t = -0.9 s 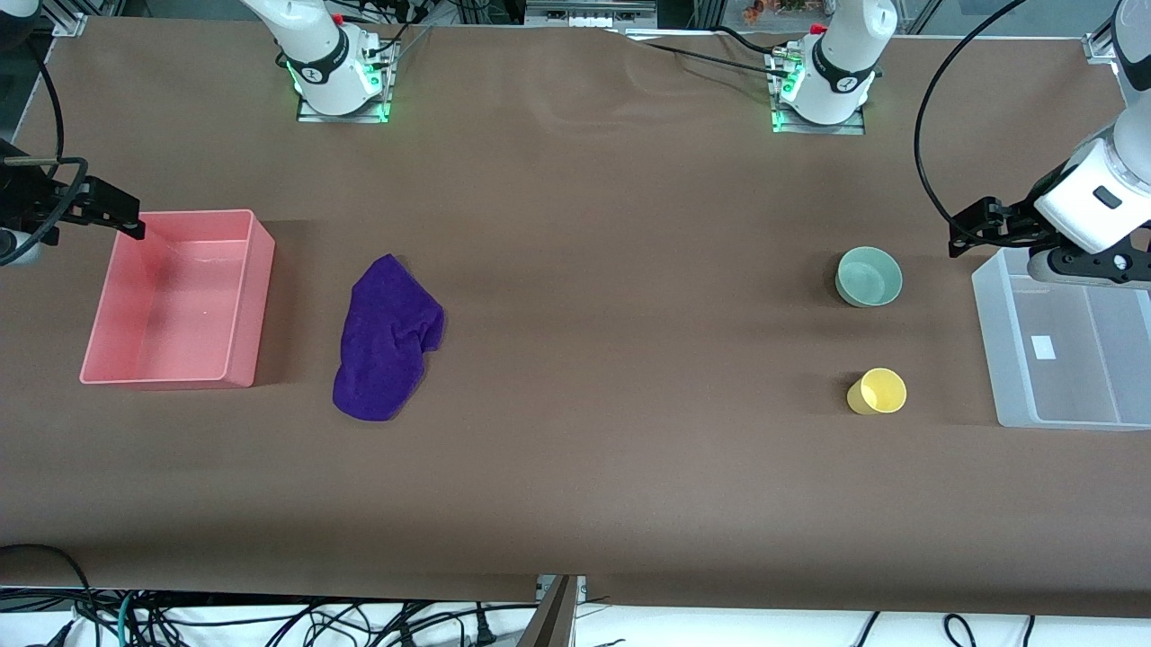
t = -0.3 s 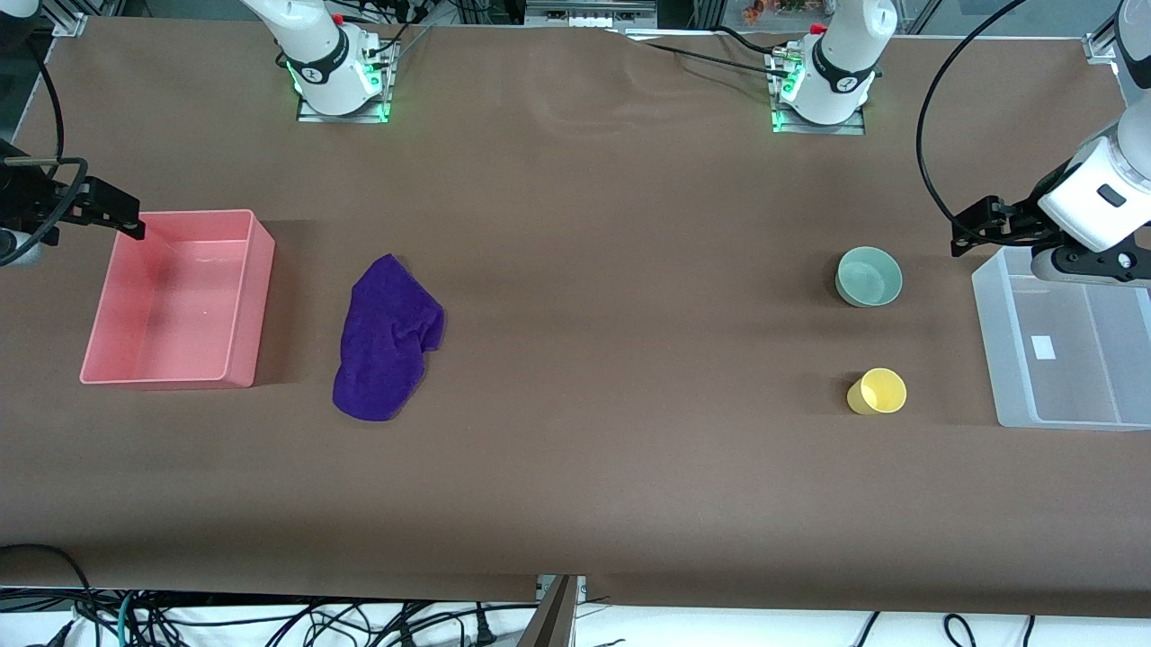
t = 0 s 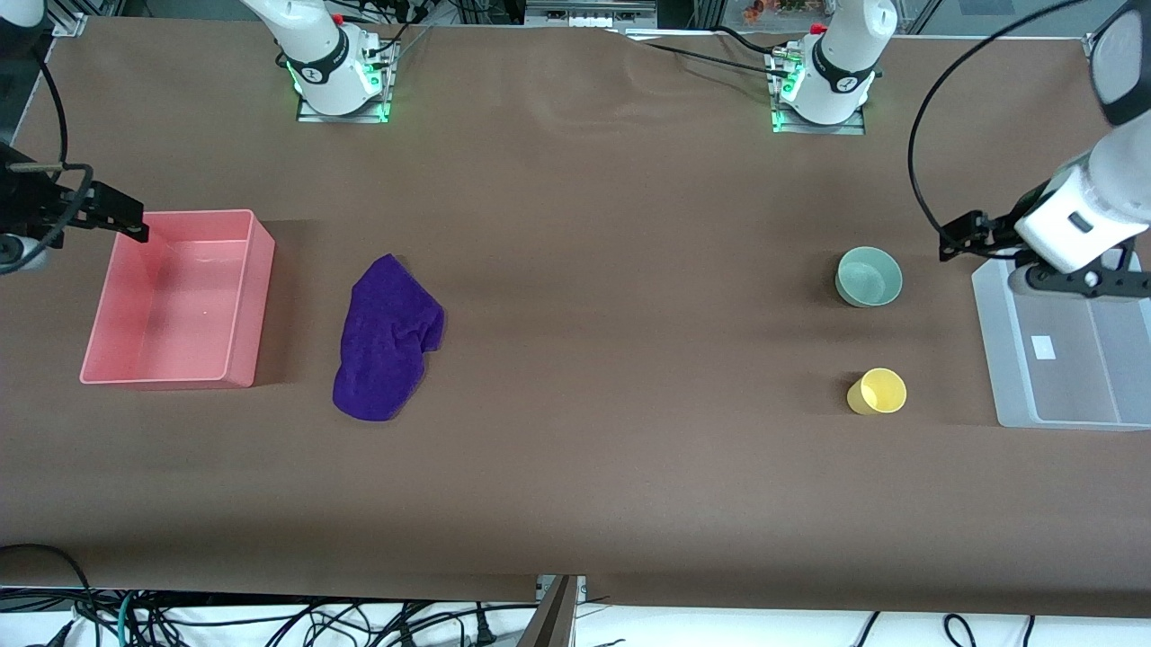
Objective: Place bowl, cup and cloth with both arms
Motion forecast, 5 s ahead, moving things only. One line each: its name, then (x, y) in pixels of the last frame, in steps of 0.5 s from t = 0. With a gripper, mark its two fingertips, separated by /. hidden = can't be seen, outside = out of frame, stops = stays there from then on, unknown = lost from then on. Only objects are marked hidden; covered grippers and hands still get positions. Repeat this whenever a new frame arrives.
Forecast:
purple cloth: (387, 338) (387, 338) (387, 338) (387, 337) (386, 337) (369, 341) (258, 317) (170, 291) (161, 277) (201, 300) (201, 300)
green bowl: (869, 277) (869, 277) (869, 277) (869, 280) (874, 283) (932, 279) (1013, 306) (1051, 326) (1048, 332) (1048, 332) hidden
robot's left gripper: (943, 255)/(1011, 261) (929, 288)/(982, 308) (886, 294)/(923, 326) (875, 295)/(891, 313) (889, 308)/(890, 309) (962, 303)/(963, 304) (1074, 324)/(1075, 325) (1070, 354)/(1071, 355) (1080, 341)/(1103, 371) (981, 333)/(1026, 367) (861, 377)/(907, 396)
robot's right gripper: (64, 241)/(143, 236) (150, 300)/(215, 292) (292, 345)/(344, 337) (338, 342)/(384, 333) (361, 344)/(390, 337) (357, 344)/(360, 343) (271, 320)/(275, 319) (95, 266)/(99, 265) (129, 265)/(133, 264) (124, 283)/(155, 273) (108, 257)/(174, 241)

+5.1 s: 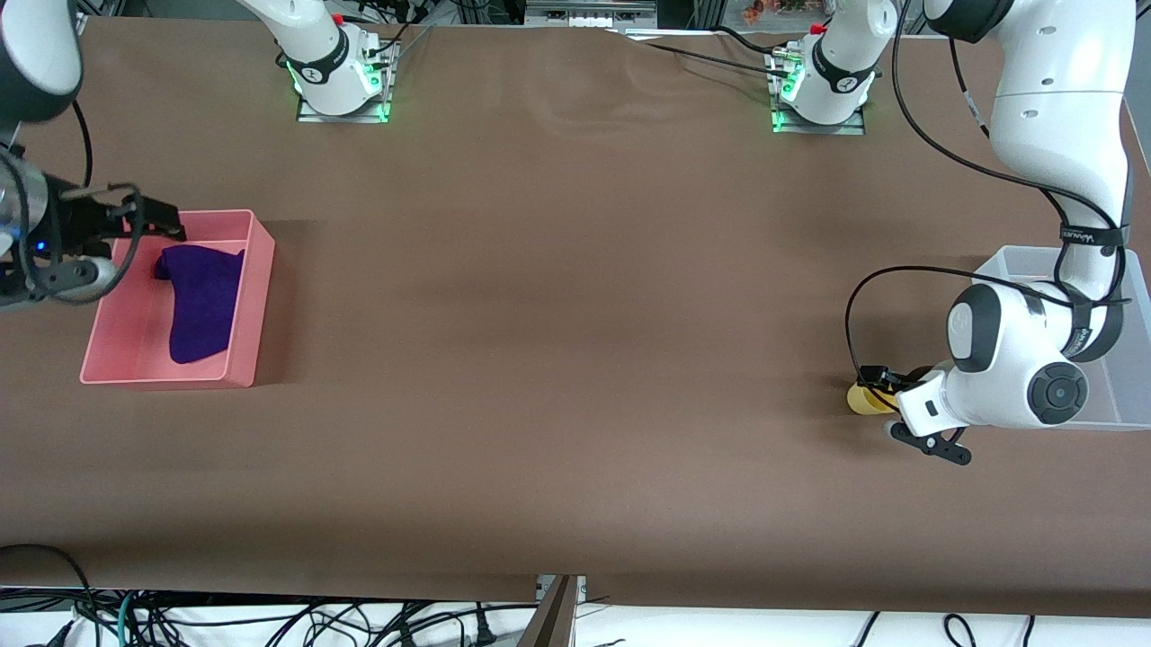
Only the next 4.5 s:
yellow cup: (878, 392) (878, 394) (876, 392) (872, 392) (941, 367) (1012, 340) (1050, 328) stops
robot's left gripper: (861, 380)/(906, 399) (866, 380)/(911, 399) (865, 372)/(909, 391) (879, 390)/(899, 399) (890, 397)/(892, 397) (988, 358)/(990, 359) (1117, 335)/(1119, 337) (1072, 327)/(1088, 340) (1085, 308)/(1137, 346) (1011, 285)/(1080, 306)
robot's right gripper: (111, 252)/(179, 234) (62, 229)/(141, 212) (63, 226)/(141, 216) stops

